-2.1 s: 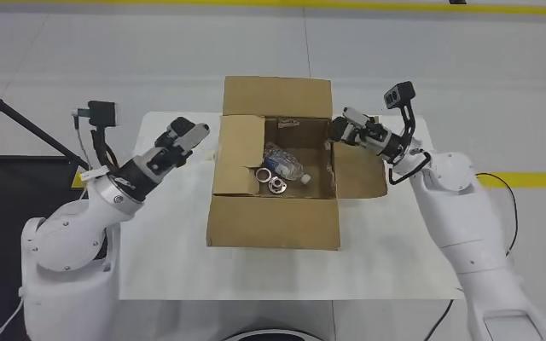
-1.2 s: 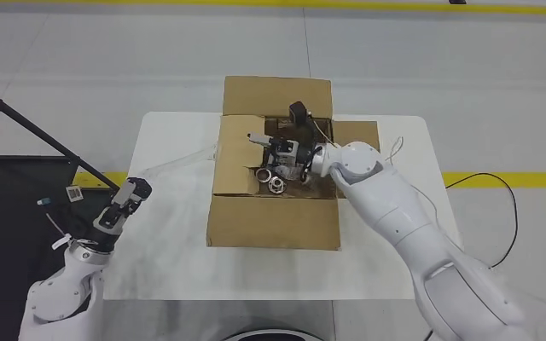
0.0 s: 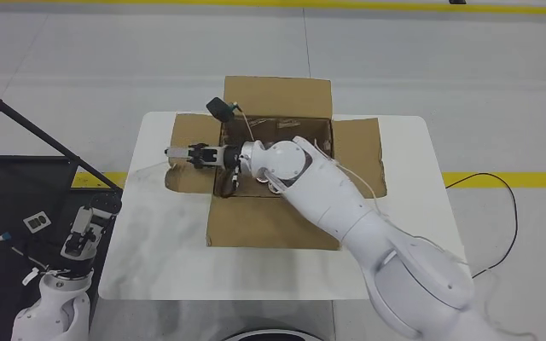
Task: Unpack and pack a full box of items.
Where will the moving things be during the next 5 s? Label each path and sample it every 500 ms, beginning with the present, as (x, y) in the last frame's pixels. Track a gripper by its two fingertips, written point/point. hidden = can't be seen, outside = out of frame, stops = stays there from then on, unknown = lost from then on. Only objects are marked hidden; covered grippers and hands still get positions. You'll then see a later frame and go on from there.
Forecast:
clear plastic bottle: hidden hidden (283, 163) (283, 163) (283, 163) (283, 163) (283, 163) (283, 164) (282, 164) (270, 153) (261, 144)
robot's left gripper: (110, 195)/(83, 211) (111, 195)/(83, 212) (111, 195)/(83, 212) (111, 195)/(83, 212) (111, 195)/(83, 212) (111, 195)/(83, 212) (111, 195)/(83, 212) (111, 195)/(83, 212) (111, 195)/(83, 212) (111, 195)/(83, 212) (124, 195)/(100, 211)
robot's right gripper: (166, 151)/(196, 156) (157, 154)/(187, 155) (178, 135)/(208, 117) (222, 145)/(256, 129) (223, 153)/(260, 133) (260, 169)/(300, 149) (265, 174)/(302, 151) (269, 175)/(306, 153) (277, 169)/(293, 160) (264, 158)/(272, 151) (262, 151)/(270, 143)

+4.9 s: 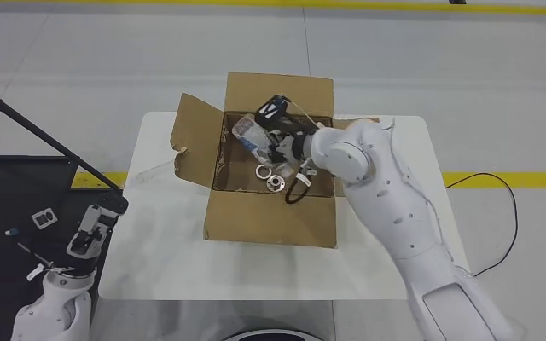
clear plastic bottle: (258, 143) (269, 143) (269, 143) (354, 133) (421, 129) (417, 152) (409, 161) (404, 166) (404, 166) hidden (404, 166)
robot's left gripper: (117, 194)/(92, 210) (135, 195)/(111, 214) stops
robot's right gripper: (259, 150)/(268, 142) (268, 150)/(278, 141) (268, 150)/(278, 141) (322, 125)/(334, 118) (425, 134)/(437, 137) (410, 157)/(419, 161) (400, 166)/(410, 169) (395, 154)/(430, 165) (359, 113)/(412, 98) (265, 147)/(309, 118) (247, 177)/(284, 151)

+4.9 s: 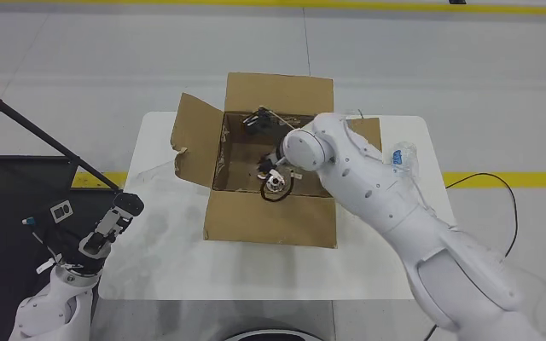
metal ring: (264, 171) (264, 171) (264, 171) (264, 173) (266, 174) (269, 175) (267, 167) (248, 153) (234, 147) (297, 163) (379, 183)
robot's right gripper: (248, 174)/(285, 148) (253, 171)/(282, 152) (258, 174)/(278, 161) (259, 175)/(277, 165) (267, 176)/(281, 167) (268, 178)/(282, 170) (271, 166)/(272, 166) (250, 149)/(251, 148) (234, 143)/(235, 143) (283, 137)/(284, 136) (423, 162)/(425, 163)

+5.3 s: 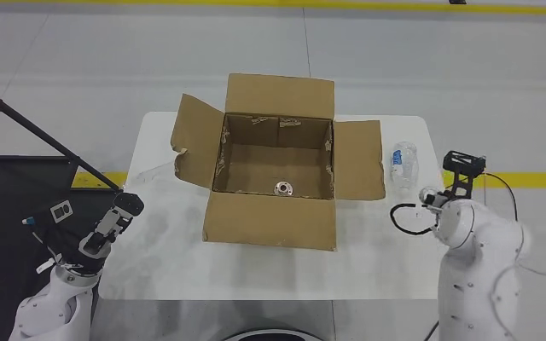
metal ring: (428, 195) (422, 205) (419, 205) (419, 205) (419, 205) hidden hidden hidden (419, 205) stops
robot's right gripper: (437, 196)/(439, 197) (430, 207)/(431, 207) (422, 203)/(426, 205) (418, 191)/(442, 201) (400, 136)/(469, 145) (323, 112)/(385, 97) (285, 133)/(334, 117) (262, 150)/(307, 133) (258, 163)/(302, 145) (259, 179)/(300, 167) (270, 186)/(293, 181)

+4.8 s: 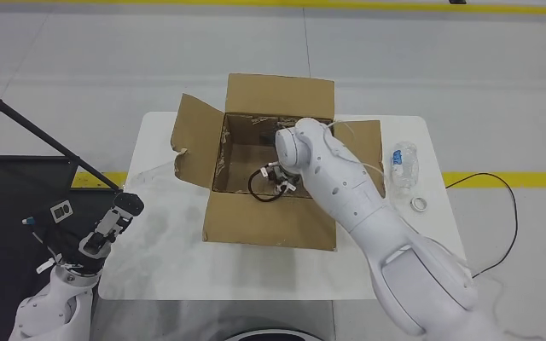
metal flange: (283, 189) (283, 189) (283, 189) (275, 176) (268, 165) (270, 160) (284, 158) (289, 157) (296, 159) (330, 173) (364, 188)
robot's right gripper: (266, 183)/(295, 176) (270, 188)/(291, 183) (277, 187)/(285, 186) (273, 173)/(281, 172) (263, 158)/(270, 156) (265, 164)/(271, 160) (285, 158)/(289, 152) (288, 159)/(292, 153) (299, 158)/(301, 151) (311, 161)/(313, 153) (355, 181)/(358, 173)

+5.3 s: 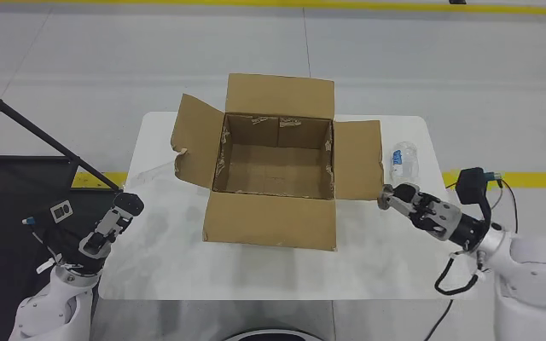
cardboard box: (274, 159) (274, 159) (274, 159) (274, 159) (274, 159) (274, 159) (274, 159) (273, 159) (272, 160) (263, 164) (259, 166)
metal flange: (385, 197) (393, 219) (389, 223) stops
robot's left gripper: (135, 195)/(111, 214) (135, 195)/(111, 214) (135, 195)/(111, 214) (135, 195)/(111, 214) (135, 195)/(111, 214) (179, 225)/(176, 235) (179, 223)/(175, 231) (208, 223)/(209, 218) (214, 216)/(213, 216) (200, 220)/(200, 220) (201, 228)/(201, 228)
robot's right gripper: (387, 197)/(391, 190) (394, 218)/(399, 215) (387, 219)/(394, 218) (386, 219)/(394, 218) (376, 220)/(406, 215) (375, 214)/(410, 193) (373, 226)/(401, 197) (373, 226)/(401, 197) (373, 226)/(401, 197) (373, 226)/(401, 197) (375, 222)/(407, 198)

